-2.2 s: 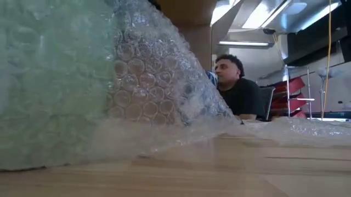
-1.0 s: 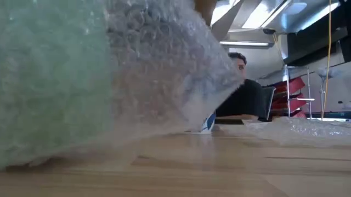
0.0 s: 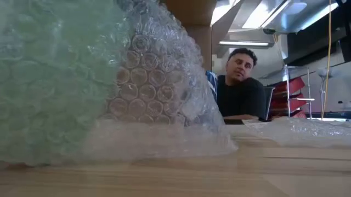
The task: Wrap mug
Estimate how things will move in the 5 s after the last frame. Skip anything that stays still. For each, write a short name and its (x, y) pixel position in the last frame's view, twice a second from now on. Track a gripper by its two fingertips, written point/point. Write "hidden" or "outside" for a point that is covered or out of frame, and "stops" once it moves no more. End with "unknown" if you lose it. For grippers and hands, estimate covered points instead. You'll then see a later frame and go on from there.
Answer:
clear bubble wrap sheet: (105, 86) (101, 86) (111, 84) (111, 82) (101, 82) (100, 82) (102, 82) stops

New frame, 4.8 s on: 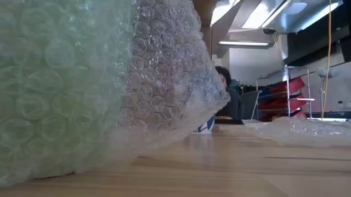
green and white mug: (60, 82) (60, 82) (60, 81) (64, 80) (65, 80) (66, 80) (68, 79) (72, 79) (77, 80) (80, 80) (83, 80)
clear bubble wrap sheet: (104, 82) (103, 83) (100, 89) (88, 85) (88, 85) (88, 85) (92, 83) (98, 81) (94, 82) stops

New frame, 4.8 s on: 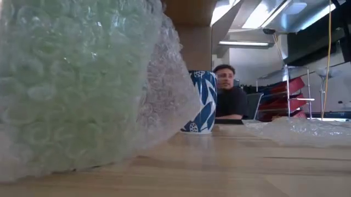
green and white mug: (80, 80) (87, 80) (95, 79) (101, 79) (100, 79) (98, 79) (98, 79) (98, 79) (98, 79) (99, 79) (101, 79)
clear bubble wrap sheet: (92, 83) (94, 84) (96, 84) (98, 84) (99, 84) (96, 86) (96, 86) (101, 86) (105, 86) stops

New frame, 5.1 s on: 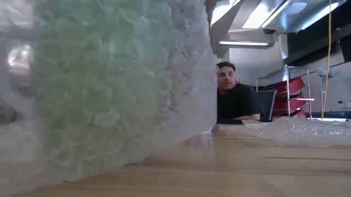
green and white mug: (102, 79) (103, 78) (104, 78) (106, 77) (116, 67) (134, 67) (128, 68) (120, 68) (108, 62) (105, 59) (103, 53)
clear bubble wrap sheet: (105, 88) (107, 88) (109, 89) (112, 90) (115, 94) (125, 95) (107, 96) (94, 97) (95, 97) (88, 98) (91, 99)
left gripper: outside outside outside outside (58, 36)/(71, 25) (69, 47)/(82, 33) (79, 33)/(93, 22) (80, 28)/(94, 18) (58, 47)/(71, 33) outside outside
right gripper: outside outside outside outside outside outside outside (176, 123)/(169, 115) (194, 73)/(190, 56) (187, 137)/(186, 103) (197, 120)/(189, 102)

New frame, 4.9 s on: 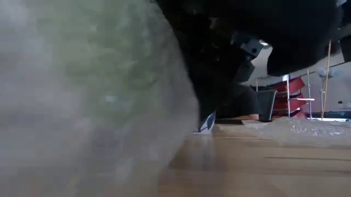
green and white mug: (104, 55) (99, 47) (86, 60) (99, 52) (86, 61) (88, 65) (83, 60) (61, 56) (47, 52) (48, 53) (49, 55)
clear bubble wrap sheet: (90, 100) (93, 99) (72, 101) (92, 97) (78, 93) (77, 99) (79, 101) (64, 99) (60, 94) (62, 96) (64, 99)
right gripper: (195, 130)/(188, 112) (206, 78)/(196, 63) (147, 156)/(140, 146) (192, 76)/(184, 57) (152, 105)/(169, 91) (162, 129)/(157, 92) (173, 107)/(168, 61) (130, 112)/(126, 100) (122, 110)/(116, 103) (113, 56)/(159, 60) (104, 3)/(202, 16)

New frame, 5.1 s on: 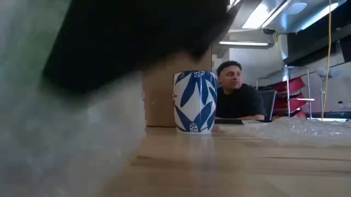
green and white mug: (49, 57) (55, 63) (71, 74) (85, 73) (86, 74) (79, 74) (80, 74) (89, 78) (74, 79) stops
clear bubble wrap sheet: (65, 100) (64, 95) (76, 90) (102, 103) (115, 111) (118, 114) (120, 117) (116, 119) (111, 118) (109, 118) (107, 119)
left gripper: outside outside (69, 30)/(82, 27) (76, 34)/(90, 29) (76, 35)/(90, 29) (71, 33)/(84, 28) (69, 33)/(82, 27) (90, 28)/(102, 30) outside outside outside
right gripper: (63, 100)/(196, 59) (141, 142)/(133, 125) (146, 127)/(140, 123) (151, 65)/(144, 59) (140, 39)/(134, 33) (120, 37)/(115, 31) (104, 34)/(99, 28) (117, 44)/(111, 38) (103, 42)/(98, 37) (97, 43)/(91, 38) (95, 46)/(89, 40)

